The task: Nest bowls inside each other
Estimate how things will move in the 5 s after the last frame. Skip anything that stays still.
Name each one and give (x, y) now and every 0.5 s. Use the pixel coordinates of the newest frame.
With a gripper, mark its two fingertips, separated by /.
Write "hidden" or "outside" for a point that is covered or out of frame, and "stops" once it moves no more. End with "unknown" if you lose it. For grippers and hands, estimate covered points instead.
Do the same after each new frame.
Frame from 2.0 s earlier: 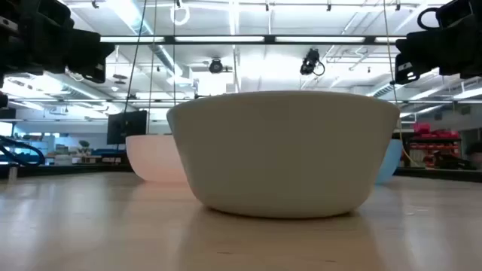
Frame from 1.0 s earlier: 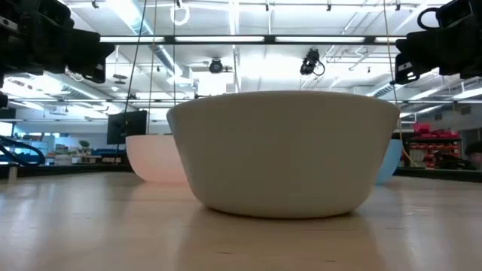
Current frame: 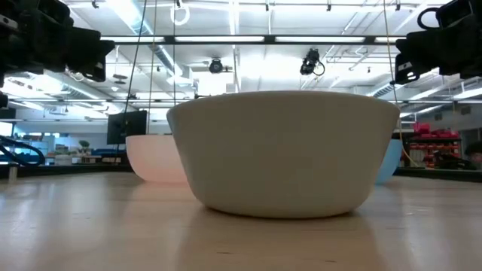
beige bowl: (283, 154) (283, 154) (283, 154) (283, 154) (283, 154) (283, 154) (283, 154) (283, 154) (283, 154) (292, 154) (309, 154)
robot's left gripper: (111, 43)/(97, 35) (106, 5)/outside (118, 13)/(109, 3) (129, 43)/(127, 34) (131, 68)/(131, 62) (127, 81)/(130, 75) (120, 94)/(124, 90) (119, 97)/(123, 92) (119, 97)/(123, 92) (120, 103)/(124, 99) (120, 109)/(124, 106)
robot's right gripper: (406, 39)/(396, 44) (409, 3)/(399, 11) (382, 9)/(377, 18) (358, 45)/(359, 51) (366, 69)/(369, 75) (381, 74)/(383, 81) (388, 94)/(389, 103) (341, 82)/(342, 91) (329, 125)/(330, 130) (331, 138)/(333, 142) (334, 157)/(335, 159)

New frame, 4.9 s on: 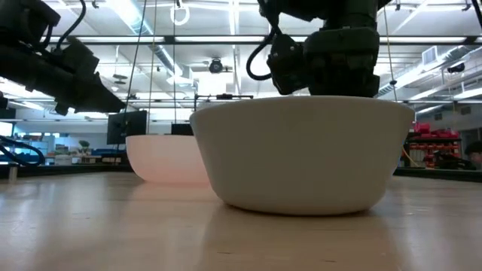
beige bowl: (302, 155) (336, 151) (312, 81) (301, 57) (308, 78) (330, 112) (343, 133) (344, 146) (335, 145) (330, 145) (331, 143)
blue bowl: hidden hidden (349, 161) (349, 161) (349, 161) (349, 161) (348, 157) (344, 151) (333, 156) (328, 160) (330, 160)
robot's right gripper: (337, 160)/(338, 163) (326, 153)/(326, 154) (308, 98)/(308, 98) (315, 48)/(315, 48) (331, 83)/(331, 83) (343, 106)/(344, 106) (367, 135)/(367, 135) (360, 149)/(361, 149) (349, 138)/(351, 139) (344, 125)/(347, 126) (346, 126)/(348, 127)

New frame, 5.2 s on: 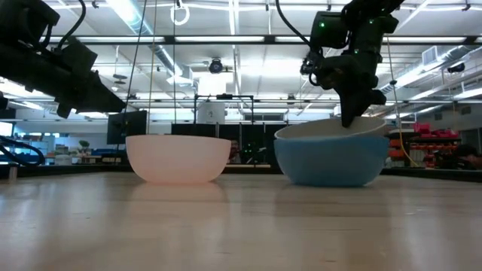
beige bowl: (332, 143) (337, 151) (337, 157) stops
pink bowl: (178, 159) (178, 159) (178, 159) (178, 159) (178, 159) (179, 159) (182, 159) (182, 156) (189, 139) (205, 105) (222, 65)
robot's left gripper: (122, 109)/(125, 106) (122, 110)/(125, 106) (122, 110)/(125, 106) (128, 112)/(131, 108) (141, 116)/(146, 112) (151, 144)/(156, 142) (154, 155)/(160, 153) (157, 159)/(159, 158) (169, 149)/(170, 149) (191, 120)/(191, 120) (208, 90)/(208, 90)
robot's right gripper: (345, 125)/(348, 127) (353, 127)/(355, 128) (356, 126)/(360, 129) (335, 106)/(340, 109) (332, 90)/(335, 94) (341, 79)/(343, 84) (346, 74)/(348, 79) (349, 70)/(350, 75) (342, 61)/(342, 66) (331, 51)/(332, 58) (349, 28)/(349, 37)

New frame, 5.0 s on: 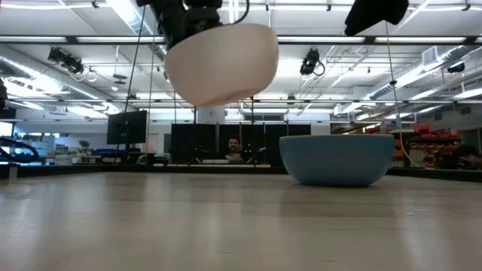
beige bowl: (337, 157) (337, 157) (337, 157) (337, 157) (297, 157) (273, 156) (262, 152) (262, 152) (262, 152) (265, 152) (269, 152)
pink bowl: (222, 65) (227, 46) (228, 46) (228, 46) (224, 47) (224, 47) (227, 50) (242, 79) (257, 107) (265, 122) (268, 130)
blue bowl: (337, 160) (337, 160) (337, 160) (337, 160) (297, 160) (273, 160) (261, 160) (261, 160) (261, 160) (264, 160) (269, 160)
robot's left gripper: (208, 90)/(208, 90) (215, 77)/(215, 77) (214, 77)/(215, 77) (214, 77)/(215, 76) (211, 78)/(211, 78) (211, 79)/(211, 78) (212, 80)/(212, 80) (222, 95)/(222, 95) (237, 117)/(237, 117) (238, 135)/(238, 135) (243, 135)/(246, 133)
robot's right gripper: (349, 28)/(349, 37) (392, 67)/(393, 72) (414, 131)/(414, 131) (415, 164)/(415, 164) (350, 156)/(350, 156) (328, 145)/(328, 145) (320, 121)/(320, 121) (344, 52)/(344, 52) (381, 44)/(381, 44) (402, 31)/(402, 31) (402, 31)/(402, 32)

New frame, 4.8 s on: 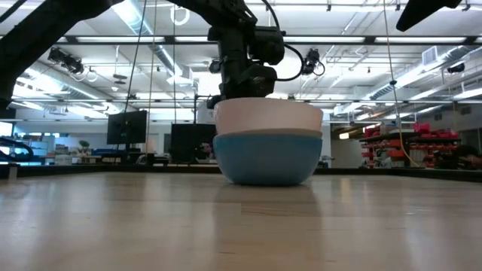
pink bowl: (268, 124) (268, 139) stops
robot's left gripper: (241, 134)/(242, 134) (243, 134)/(249, 131) (238, 105)/(246, 99) (236, 95)/(236, 95) (224, 116)/(224, 116) (216, 123)/(216, 123) (221, 93)/(222, 93) (221, 91)/(222, 90) (221, 91)/(221, 91) (221, 91)/(221, 90) (223, 72)/(223, 72)
robot's right gripper: (402, 31)/(402, 31) (402, 32)/(402, 32) (401, 32)/(401, 33) (409, 59)/(409, 60) (409, 62)/(409, 62) (400, 58)/(400, 58) (326, 72)/(326, 72) (315, 108)/(315, 108) (316, 116)/(316, 116) (315, 117)/(315, 117) (302, 41)/(302, 41)

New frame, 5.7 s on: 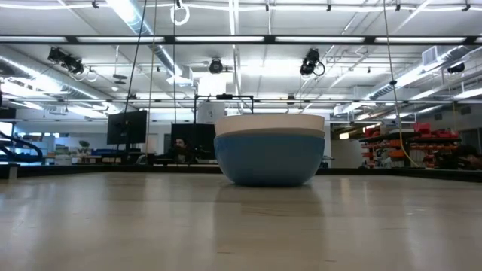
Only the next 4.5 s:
robot's left gripper: outside outside outside outside outside (141, 3)/(140, 2) (152, 5)/(150, 3) (139, 5)/(137, 3) outside outside

